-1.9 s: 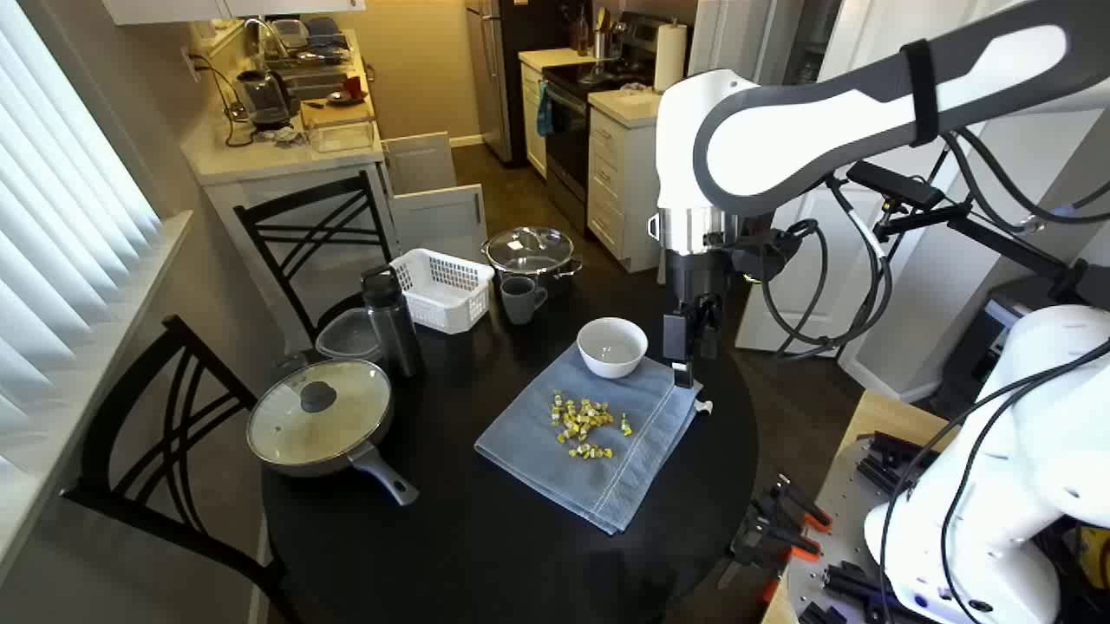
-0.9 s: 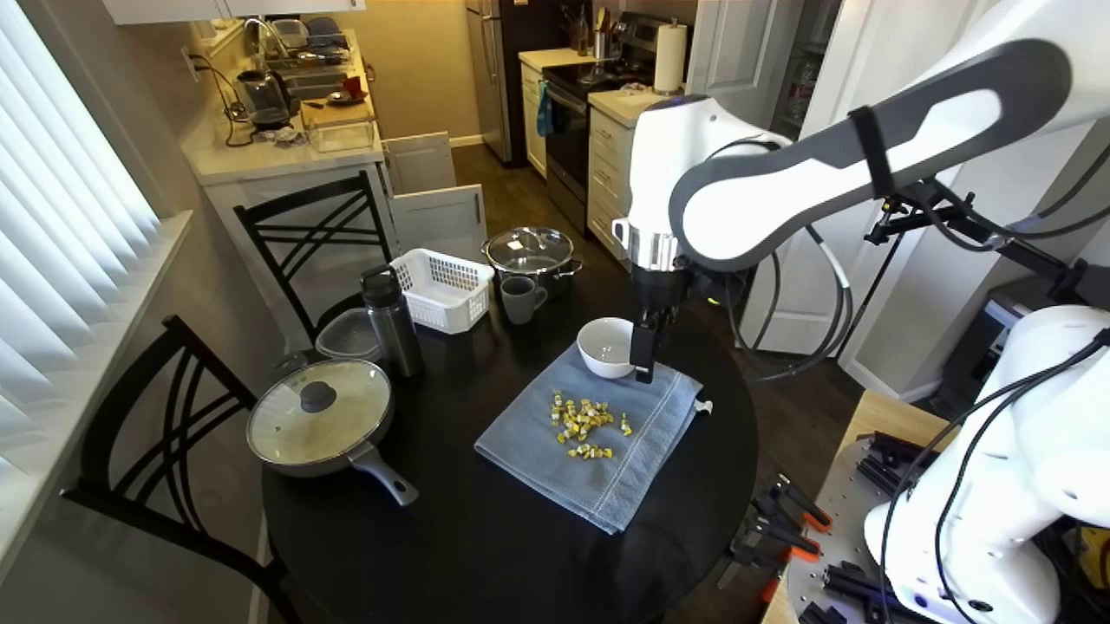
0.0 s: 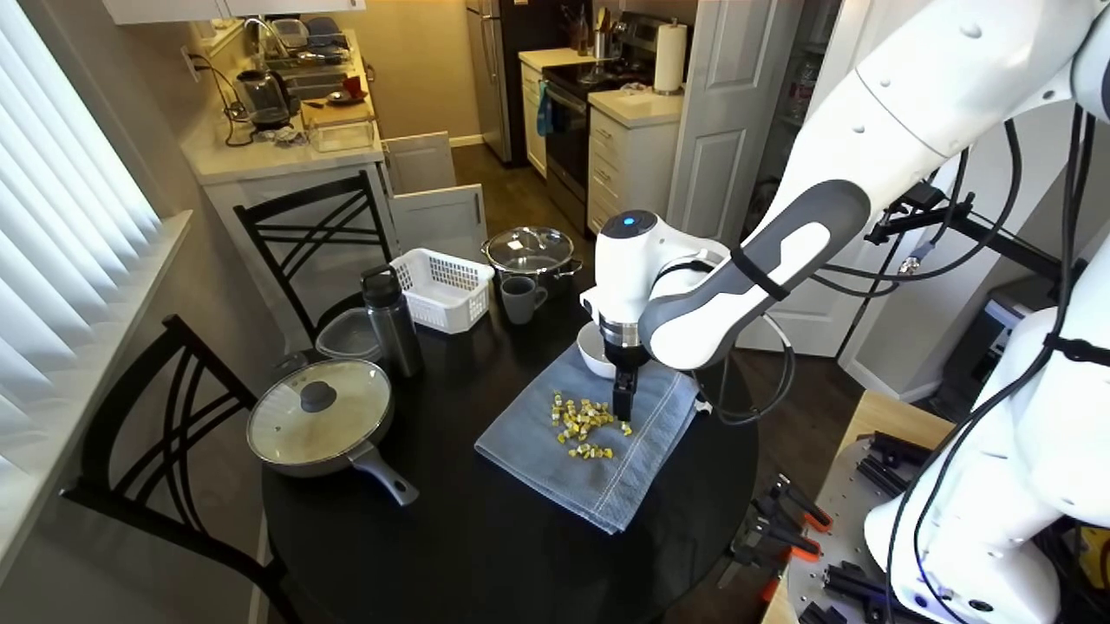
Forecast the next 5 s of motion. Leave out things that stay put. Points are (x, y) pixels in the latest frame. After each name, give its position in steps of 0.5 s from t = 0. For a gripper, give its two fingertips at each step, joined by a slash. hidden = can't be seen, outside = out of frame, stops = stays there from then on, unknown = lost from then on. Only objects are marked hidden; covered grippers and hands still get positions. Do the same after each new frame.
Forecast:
gripper: (632, 378)/(625, 417) (633, 379)/(625, 418) (626, 382)/(623, 422) (624, 405)/(628, 445) (621, 407)/(623, 445) (619, 409)/(621, 447) (597, 432)/(599, 471) (582, 429)/(583, 468) (577, 439)/(577, 477) (585, 429)/(583, 465) (585, 438)/(584, 461)

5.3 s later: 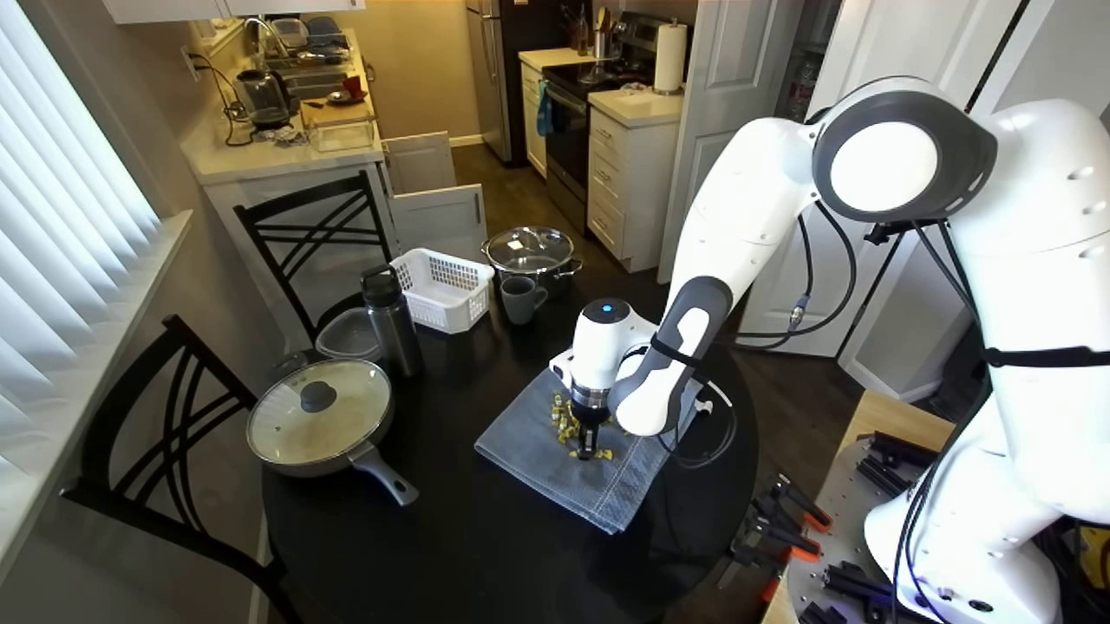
gold wrapped candies: (590, 452) (584, 437) (586, 404) (604, 361) (614, 349) (614, 353) (614, 357) hidden hidden hidden hidden
gripper: (585, 445)/(584, 458) (581, 441)/(580, 447) (579, 393)/(578, 398) (604, 346)/(603, 351) (606, 317)/(604, 322) (603, 328)/(597, 344) (582, 349)/(578, 377) (592, 391)/(596, 420) (581, 413)/(588, 448) (571, 407)/(575, 444) (572, 412)/(574, 435)

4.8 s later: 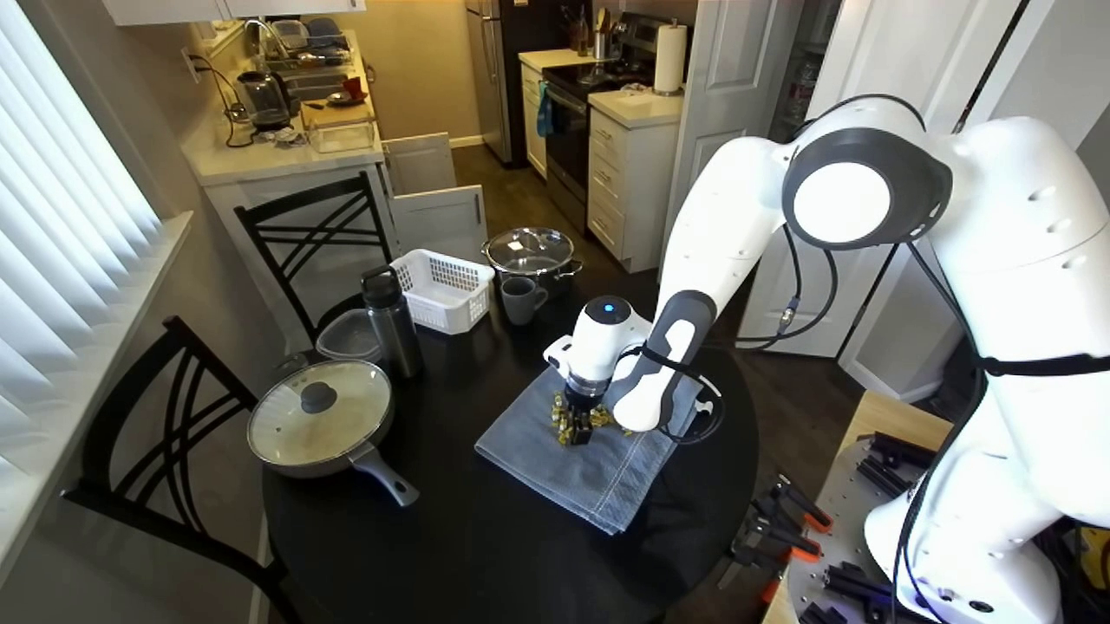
gold wrapped candies: (571, 432) (566, 422) (561, 412) (560, 399) (575, 377) (601, 361) hidden hidden hidden hidden hidden
gripper: (572, 411)/(575, 441) (572, 421)/(573, 433) (570, 420)/(570, 427) (563, 396)/(563, 404) (586, 357)/(586, 364) (623, 314)/(621, 321) (606, 332)/(602, 357) (587, 386)/(588, 422) (594, 395)/(593, 428) (587, 402)/(586, 427) (584, 411)/(583, 420)

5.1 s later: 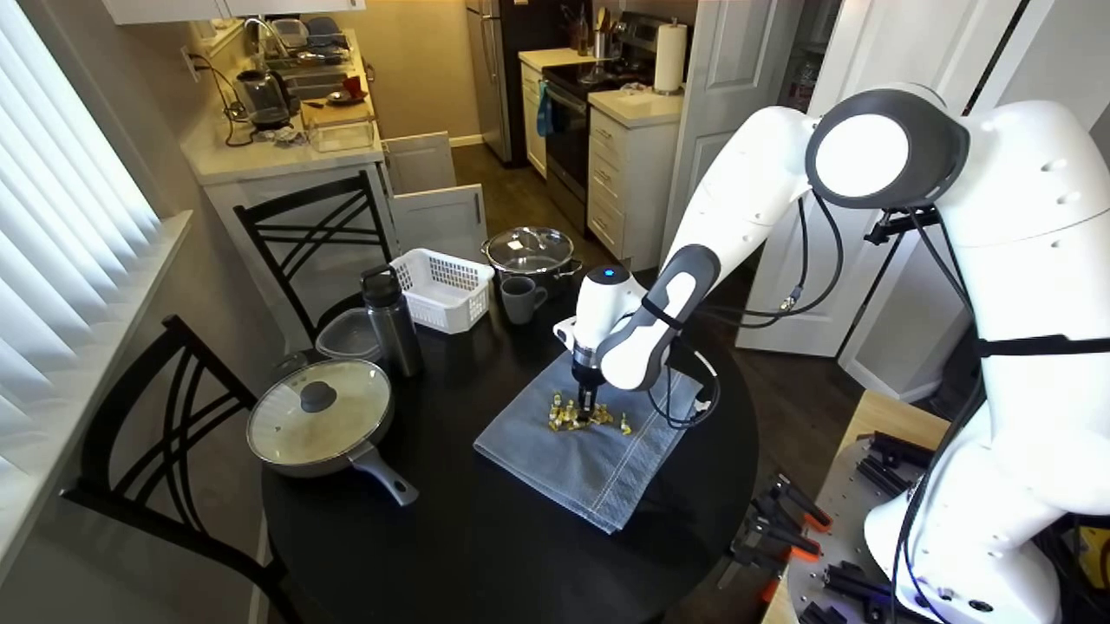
gold wrapped candies: (574, 421) (568, 410) (562, 367) (600, 331) (604, 352) (604, 352) hidden hidden hidden hidden hidden
gripper: (583, 412)/(583, 419) (575, 402)/(575, 408) (572, 365)/(571, 370) (611, 325)/(610, 331) (625, 319)/(620, 336) (598, 347)/(593, 379) (593, 391)/(592, 424) (595, 405)/(594, 437) (591, 402)/(589, 434) (589, 407)/(587, 426) (587, 409)/(587, 416)

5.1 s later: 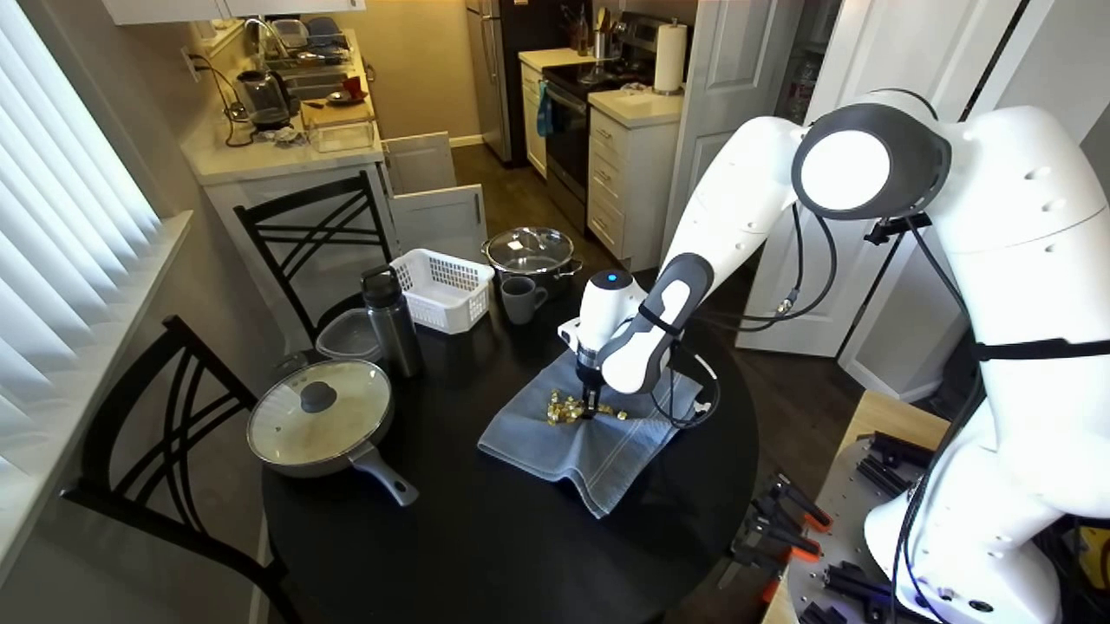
gold wrapped candies: (571, 413) (571, 414) (571, 413) (567, 414) (564, 416) (564, 417) (565, 417) (565, 418) (564, 416) (560, 407) (554, 378)
gripper: (587, 409)/(587, 416) (587, 405)/(587, 421) (585, 410)/(585, 416) (574, 391)/(574, 405) (569, 405)/(569, 406) (568, 406)/(568, 423) (571, 399)/(573, 431) (577, 406)/(578, 424) (576, 411)/(576, 413) (573, 408)/(573, 409) (560, 377)/(560, 378)

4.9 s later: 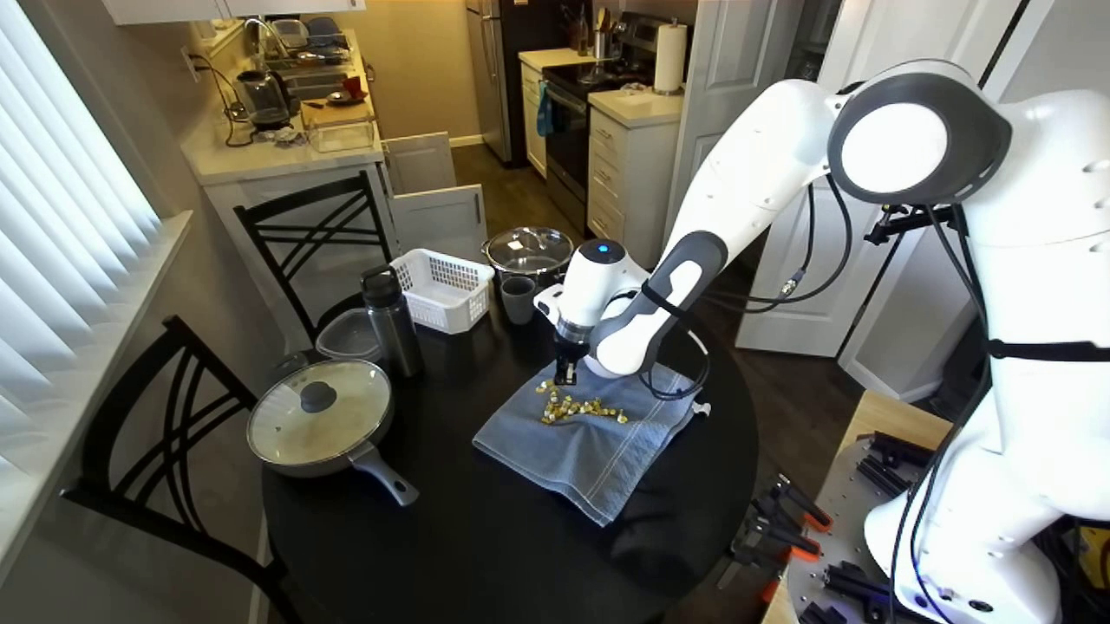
gold wrapped candies: (550, 387) (579, 329) (607, 324) (607, 353) hidden hidden hidden hidden hidden hidden hidden
gripper: (559, 382)/(559, 383) (590, 323)/(590, 323) (618, 318)/(618, 318) (614, 326)/(612, 343) (589, 355)/(587, 389) (584, 378)/(580, 412) (576, 384)/(567, 416) (565, 380)/(553, 409) (558, 384)/(544, 409) (560, 389)/(545, 413) (552, 398)/(543, 411)

